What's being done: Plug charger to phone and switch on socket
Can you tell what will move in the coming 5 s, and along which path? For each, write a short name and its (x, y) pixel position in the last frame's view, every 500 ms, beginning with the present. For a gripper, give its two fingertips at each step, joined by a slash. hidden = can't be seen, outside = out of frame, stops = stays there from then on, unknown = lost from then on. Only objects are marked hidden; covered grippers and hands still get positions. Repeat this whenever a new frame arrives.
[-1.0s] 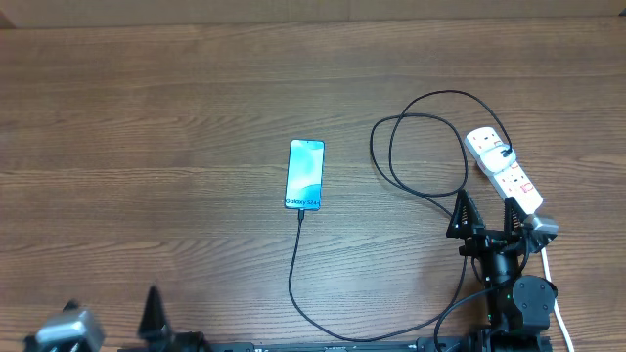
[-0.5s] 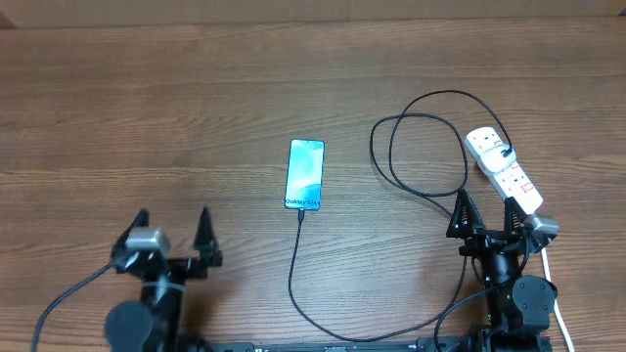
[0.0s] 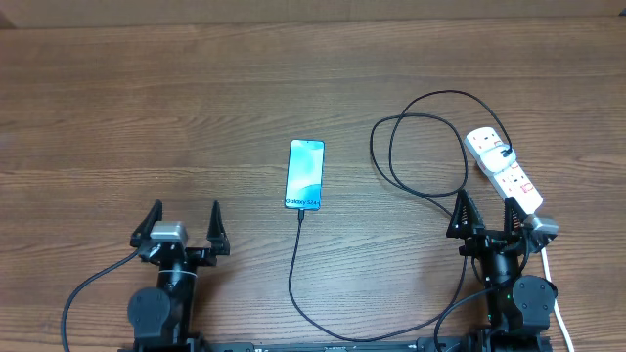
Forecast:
robot's right gripper: (463, 193)/(507, 199) (463, 193)/(507, 199) (463, 193)/(507, 199) (463, 193)/(507, 199) (464, 193)/(509, 199) (452, 198)/(505, 194) stops

